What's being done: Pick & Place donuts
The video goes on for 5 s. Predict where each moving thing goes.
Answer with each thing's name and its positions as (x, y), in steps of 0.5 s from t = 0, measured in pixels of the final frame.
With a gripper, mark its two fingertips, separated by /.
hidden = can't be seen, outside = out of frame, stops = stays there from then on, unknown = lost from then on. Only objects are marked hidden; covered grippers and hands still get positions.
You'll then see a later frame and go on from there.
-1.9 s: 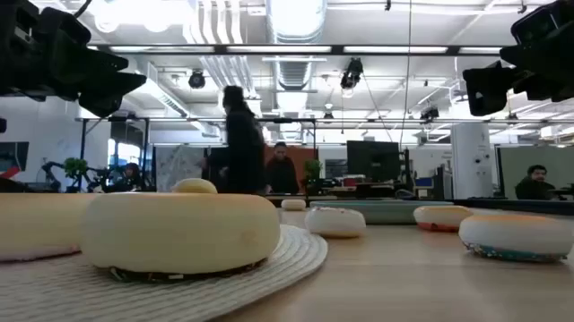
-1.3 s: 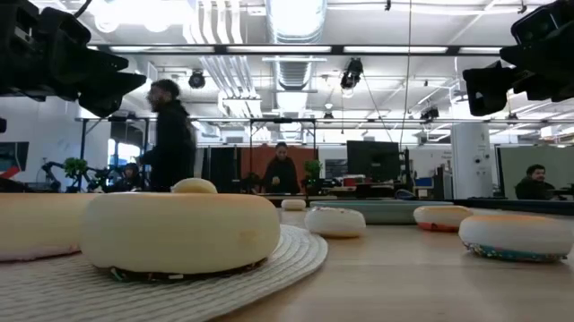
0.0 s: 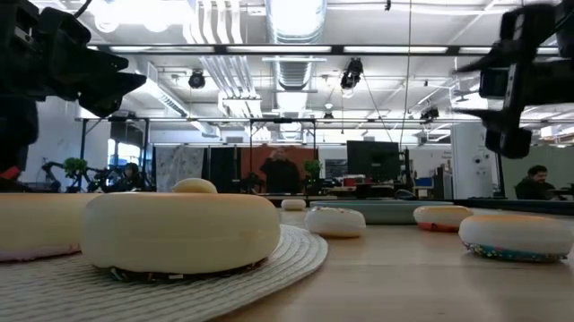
pink-iced donut: hidden hidden hidden hidden hidden hidden (389, 172) (388, 197) (390, 204) stops
robot's right gripper: (446, 87)/(446, 119) (405, 160)/(426, 173) (385, 193)/(407, 200) (398, 201)/(415, 205) (394, 208)/(410, 212) (399, 202)/(400, 202) (391, 174)/(391, 174) (375, 185)/(385, 188) (334, 149)/(346, 152) (292, 179)/(295, 177) (285, 195)/(288, 192)

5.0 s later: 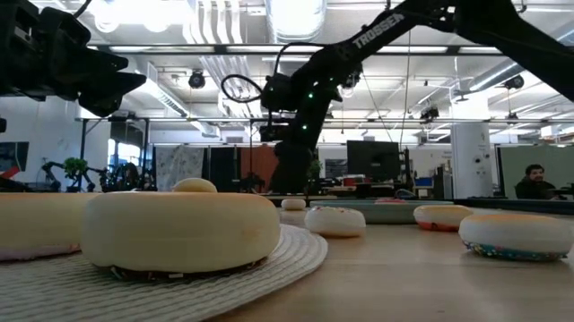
yellow-iced donut: (293, 205) (293, 203) (290, 202) (294, 204) (296, 205) (300, 206) (309, 206) hidden hidden hidden (300, 146)
robot's right gripper: (285, 195)/(288, 192) (296, 205)/(300, 203) (291, 196)/(295, 195) (291, 193)/(294, 192) (295, 201)/(299, 200) (295, 201)/(299, 200) (305, 202)/(314, 201) (334, 203)/(342, 201) (337, 209)/(343, 207) (322, 207)/(323, 207) (292, 137)/(292, 137)

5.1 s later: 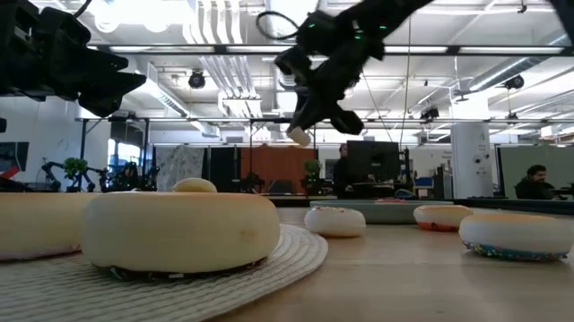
yellow-iced donut: (299, 136) (310, 93) (309, 72) (301, 41) (292, 1) hidden hidden hidden hidden hidden (309, 99)
robot's left gripper: (141, 87)/(128, 75) (141, 87)/(128, 76) (141, 28)/(132, 5) (171, 53)/(167, 30) (236, 27)/(231, 4) outside outside outside outside outside (309, 104)/(309, 104)
robot's right gripper: (291, 132)/(291, 132) (304, 82)/(304, 82) (305, 66)/(305, 66) (296, 35)/(296, 35) outside outside outside outside outside outside (369, 64)/(379, 78)

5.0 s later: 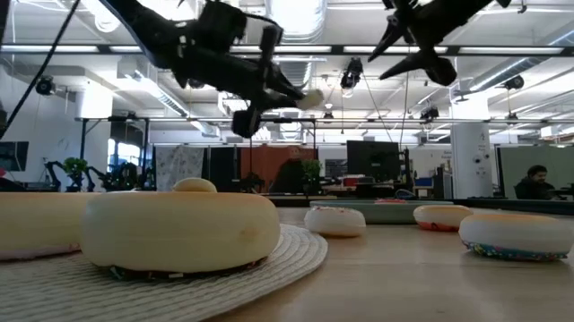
yellow-iced donut: (309, 99) (351, 171) (353, 198) (351, 201) (348, 204) stops
large golden donut: (195, 191) (195, 191) (195, 191) (195, 191) (195, 191) (195, 191) (195, 191) (195, 191) (195, 184) (201, 157) (170, 175)
robot's left gripper: (309, 104)/(309, 104) (347, 173)/(347, 173) (342, 188)/(351, 183) (316, 175)/(325, 172) (215, 149)/(220, 151) (189, 155)/(189, 157) (190, 169)/(190, 174) (194, 173)/(194, 178) (195, 182)/(194, 187) (201, 148)/(201, 148) (171, 168)/(169, 171)
robot's right gripper: (369, 64)/(379, 78) (371, 62)/(381, 76) (372, 64)/(382, 78) (383, 77)/(394, 89) (385, 80)/(395, 92) (377, 92)/(389, 104) (373, 94)/(384, 105) stops

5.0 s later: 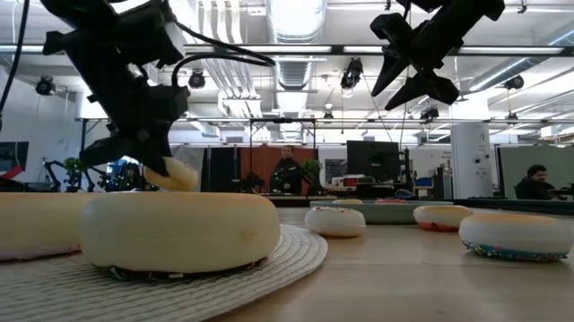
large golden donut: (170, 175) (153, 187) (151, 195) (149, 199) stops
blue-iced sprinkle donut: (516, 237) (516, 237) (516, 237) (516, 237) (516, 237) (516, 237) (518, 235) (504, 231) (462, 224) (317, 98) (257, 80)
robot's left gripper: (171, 168)/(169, 171) (146, 174)/(138, 179) (164, 123)/(157, 122) (160, 96)/(156, 91) (152, 111)/(147, 109) (153, 111)/(146, 110) (152, 111)/(146, 110) (153, 111)/(147, 110) (156, 109)/(150, 108) (183, 76)/(183, 75) (219, 56)/(225, 56)
robot's right gripper: (373, 98)/(385, 109) (373, 97)/(384, 108) (367, 84)/(376, 100) (424, 115)/(425, 135) (554, 152)/(528, 168) outside/(524, 204) (569, 229)/(524, 223) (541, 265)/(518, 255) (461, 221)/(461, 221) (316, 89)/(316, 89) (262, 74)/(262, 74)

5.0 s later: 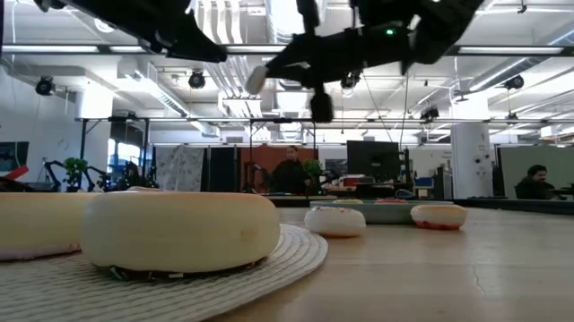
pink-iced donut: (390, 204) (390, 204) (390, 204) (390, 204) (390, 204) (390, 204) (390, 204) (390, 204) (390, 204) (360, 205) (360, 205)
blue-iced sprinkle donut: (257, 80) (229, 74) (222, 74) (221, 73) (220, 76) (220, 89) (262, 104) (333, 165) (343, 194) (314, 202) (311, 207)
green plate: (381, 212) (381, 212) (381, 212) (381, 212) (381, 212) (381, 212) (381, 212) (381, 212) (381, 212) (343, 213) (343, 213)
robot's left gripper: (219, 56)/(225, 56) (212, 70)/(220, 74) (209, 73)/(217, 78) (214, 76)/(221, 80) (218, 78)/(220, 78) (215, 93)/(215, 93) (258, 112)/(258, 112) (325, 169)/(325, 169) (332, 196)/(332, 198) (298, 185)/(295, 192) (277, 103)/(278, 105)
robot's right gripper: (262, 74)/(262, 74) (230, 64)/(230, 65) (229, 70)/(229, 71) (228, 69)/(228, 70) (226, 71)/(226, 71) (236, 84)/(243, 99) (356, 70)/(372, 81) (405, 70)/(420, 82) (410, 62)/(424, 76) (409, 61)/(422, 75) (459, 107)/(467, 123)

